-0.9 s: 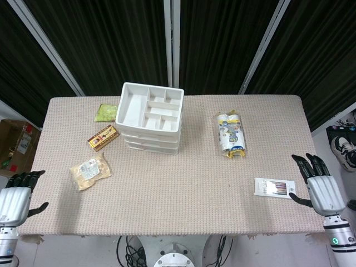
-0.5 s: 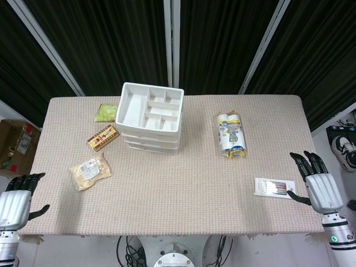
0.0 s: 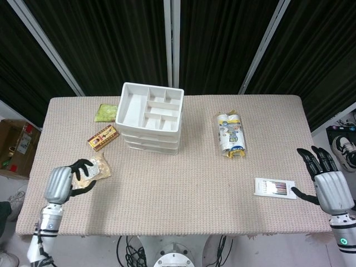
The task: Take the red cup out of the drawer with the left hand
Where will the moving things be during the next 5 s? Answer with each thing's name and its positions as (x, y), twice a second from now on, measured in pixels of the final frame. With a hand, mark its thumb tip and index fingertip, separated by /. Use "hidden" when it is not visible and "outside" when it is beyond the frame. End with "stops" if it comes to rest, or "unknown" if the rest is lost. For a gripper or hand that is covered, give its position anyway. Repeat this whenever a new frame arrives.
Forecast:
small red cup: hidden hidden hidden hidden hidden hidden (148, 134) (147, 134) (147, 134) (146, 137) (147, 145)
clear plastic drawer: (151, 123) (151, 123) (151, 123) (151, 123) (151, 123) (151, 125) (150, 129) (150, 129) (150, 130) (149, 134) (148, 142)
left hand: (95, 181)/(93, 165) (139, 169)/(137, 152) (147, 158)/(144, 142) (155, 153)/(152, 138) (159, 151)/(157, 139) (159, 154)/(158, 142) (154, 166)/(152, 150) (143, 174)/(143, 151) (136, 161)/(141, 138) (139, 162)/(143, 147) (139, 173)/(145, 151)
right hand: (291, 188)/(297, 149) (292, 189)/(298, 150) (294, 190)/(301, 150) (297, 191)/(304, 151) (299, 192)/(307, 152) (299, 192)/(307, 153) (298, 193)/(306, 154) (299, 194)/(307, 155) (303, 196)/(314, 157) stops

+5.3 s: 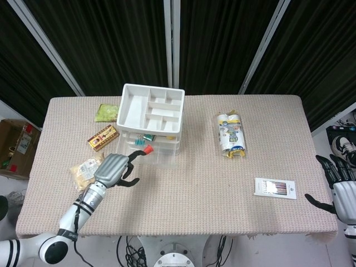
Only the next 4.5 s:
small red cup: (148, 150) (148, 150) (148, 150) (148, 150) (148, 150) (149, 149) hidden (178, 180) hidden (199, 185)
left hand: (139, 179)/(146, 154) (135, 165)/(142, 149) (144, 152)/(159, 137) (146, 155)/(161, 140) (146, 154)/(160, 141) (148, 152)/(160, 142) (165, 170)/(176, 164) (182, 187)/(191, 185) (181, 186)/(192, 176) (168, 173)/(185, 152)
right hand: (305, 195)/(316, 156) (305, 196)/(317, 156) (309, 198)/(322, 159) (310, 198)/(321, 159) (311, 198)/(323, 159) (310, 199)/(324, 160) (308, 200)/(321, 161) stops

